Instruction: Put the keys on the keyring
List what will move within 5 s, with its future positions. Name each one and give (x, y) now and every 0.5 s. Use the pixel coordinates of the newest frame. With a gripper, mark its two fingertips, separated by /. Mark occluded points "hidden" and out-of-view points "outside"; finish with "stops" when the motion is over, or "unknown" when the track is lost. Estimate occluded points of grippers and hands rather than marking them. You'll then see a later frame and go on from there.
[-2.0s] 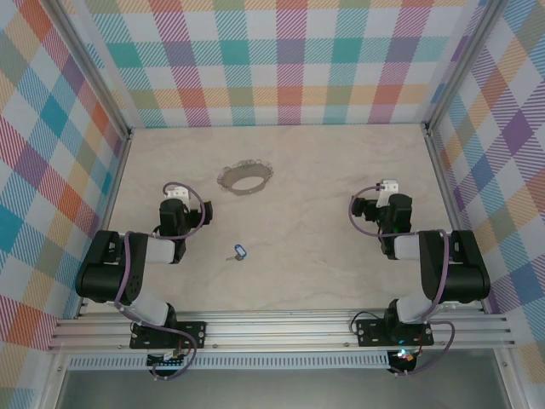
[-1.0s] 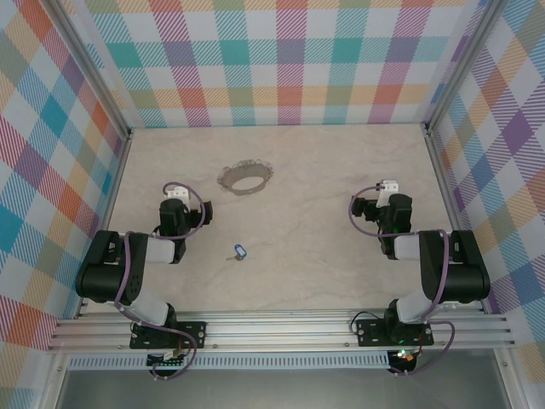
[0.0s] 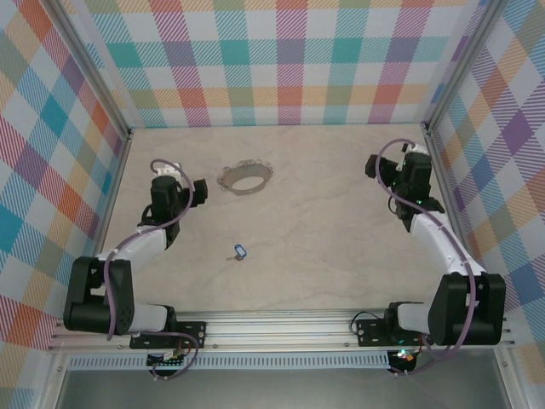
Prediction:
metal ring plate with small keyrings: (245, 177) (245, 177) (245, 177) (245, 177) (245, 177) (245, 177) (245, 177) (245, 177) (245, 177) (251, 191) (258, 209)
robot's left gripper: (168, 185)/(198, 182) (163, 195)/(192, 183) (185, 214)/(211, 199) (190, 212)/(216, 195) (192, 210)/(217, 194) (192, 210)/(218, 194) (193, 210)/(219, 194) (193, 209)/(219, 193) (192, 210)/(219, 195) (194, 211)/(221, 196) (197, 208)/(225, 195)
robot's right gripper: (375, 160)/(403, 170) (329, 178)/(347, 189) (284, 178)/(298, 184) (265, 181)/(277, 183) (261, 174)/(269, 175) (266, 180)/(270, 181) (266, 179)/(270, 180) (263, 173)/(267, 173) (264, 179)/(269, 180) (268, 183)/(268, 183) (285, 216)/(285, 216)

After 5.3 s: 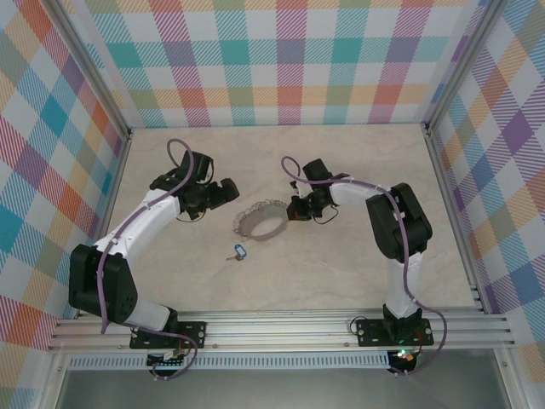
metal ring plate with small keyrings: (262, 220) (264, 217) (264, 217) (264, 217) (264, 217) (264, 217) (264, 217) (263, 217) (261, 216) (261, 215) (270, 202)
robot's left gripper: (206, 208)/(233, 195) (214, 209)/(240, 196) (216, 205)/(242, 192) (219, 206)/(245, 193) (219, 206)/(245, 193) (219, 204)/(245, 192) (219, 204)/(245, 192) (219, 204)/(245, 192) (219, 204)/(245, 192) (218, 204)/(244, 192) (214, 186)/(241, 173)
robot's right gripper: (288, 218)/(288, 218) (286, 215)/(296, 216) (291, 212)/(302, 214) (291, 216)/(299, 217) (290, 214)/(294, 215) (288, 215)/(293, 216) (287, 216)/(292, 217) (287, 214)/(291, 215) (289, 215)/(289, 215) (287, 216)/(289, 216) (287, 204)/(287, 204)

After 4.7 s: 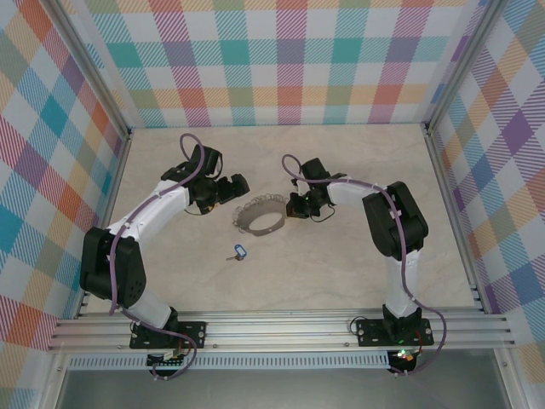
metal ring plate with small keyrings: (261, 215) (277, 193) (271, 173) (281, 164) (283, 158) (280, 162) (275, 159) (276, 157) (278, 157) (281, 157) (285, 153)
robot's left gripper: (218, 204)/(244, 191) (221, 163)/(244, 153) (253, 140)/(261, 136) (271, 135)/(276, 133) (278, 137)/(281, 135) (270, 135)/(274, 132) (268, 134)/(273, 132) (271, 134)/(276, 131) (276, 136)/(281, 133) (277, 133)/(281, 131) (282, 130)/(285, 128)
robot's right gripper: (288, 215)/(288, 215) (284, 176)/(284, 176) (285, 157)/(285, 157) (283, 142)/(283, 142) (281, 136)/(282, 136) (282, 139)/(282, 139) (281, 136)/(281, 136) (280, 134)/(280, 134) (280, 132)/(280, 132) (280, 132)/(280, 132) (284, 129)/(284, 129)

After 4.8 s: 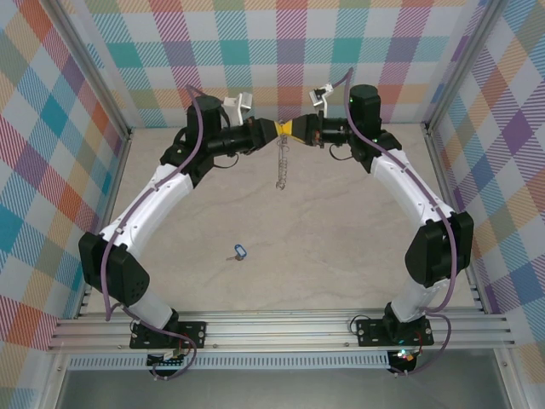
metal ring plate with small keyrings: (283, 155) (289, 151) (292, 152) (295, 153) (295, 153) (294, 149) (294, 147) (292, 151) (291, 151) (288, 148) (287, 147)
robot's left gripper: (280, 132)/(283, 130) (284, 127)/(284, 127) (287, 122)/(288, 122) (288, 122)/(288, 122) (289, 122)/(289, 122) (290, 120)/(290, 119) (290, 119)/(290, 119) (287, 119)/(291, 116) (280, 98)/(287, 98) (288, 108)/(294, 107) (290, 110)/(294, 109)
robot's right gripper: (282, 131)/(282, 131) (286, 128)/(286, 128) (301, 114)/(305, 120) (301, 119)/(304, 124) (297, 123)/(299, 127) (294, 121)/(294, 122) (293, 118)/(294, 120) (294, 121)/(294, 121) (293, 120)/(293, 120) stops

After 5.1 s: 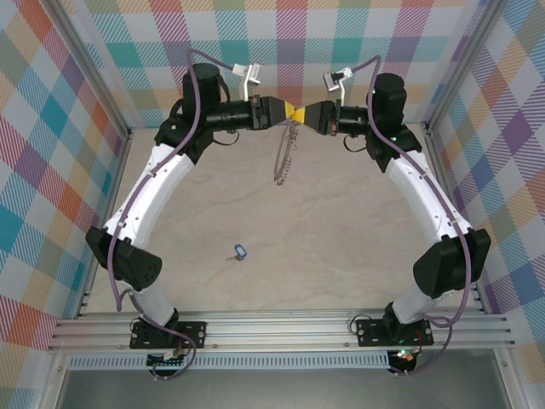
metal ring plate with small keyrings: (287, 147) (291, 146) (290, 142) (297, 145) (292, 149) (290, 147) (288, 144) (293, 143) (295, 142) (293, 133) (303, 121)
robot's left gripper: (290, 111)/(294, 110) (291, 116)/(293, 116) (289, 116)/(290, 116) (290, 115)/(290, 115) (287, 119)/(288, 119) (283, 113)/(283, 113) (289, 115)/(289, 115) (292, 112)/(292, 112) (292, 111)/(292, 111) (274, 93)/(286, 95) (283, 76)/(288, 72)
robot's right gripper: (293, 116)/(293, 116) (293, 115)/(293, 115) (293, 116)/(293, 116) (293, 115)/(294, 116) (313, 109)/(316, 113) (306, 113)/(308, 115) (303, 106)/(305, 107) (295, 108)/(296, 109) (296, 111)/(296, 111) (303, 103)/(303, 103) (313, 82)/(313, 82)

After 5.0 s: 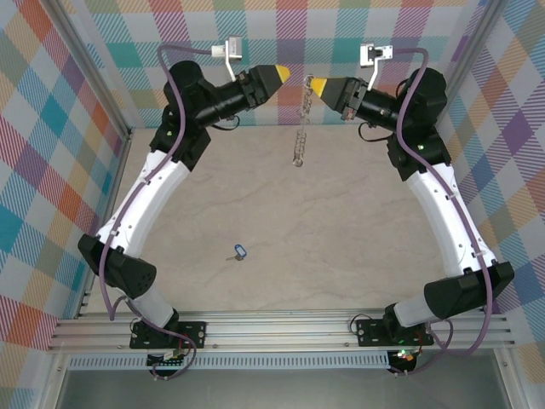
metal ring plate with small keyrings: (303, 121) (307, 114) (305, 111) (300, 113) (300, 115) (299, 116) (297, 117) (295, 111) (299, 121) (302, 124) (306, 125)
robot's left gripper: (284, 76)/(289, 72) (299, 81)/(302, 77) (298, 80)/(302, 76) (293, 78)/(298, 73) (293, 77)/(297, 73) (294, 76)/(297, 74) (296, 83)/(298, 81) (296, 84)/(296, 84) (298, 96)/(298, 96) stops
robot's right gripper: (313, 82)/(313, 82) (311, 77)/(311, 77) (311, 76)/(311, 76) (311, 76)/(311, 76) (304, 78)/(304, 78) (300, 80)/(300, 80) (300, 80)/(300, 80) (299, 82)/(302, 83) (317, 92)/(320, 93) (312, 96)/(314, 95) (307, 93)/(308, 94)

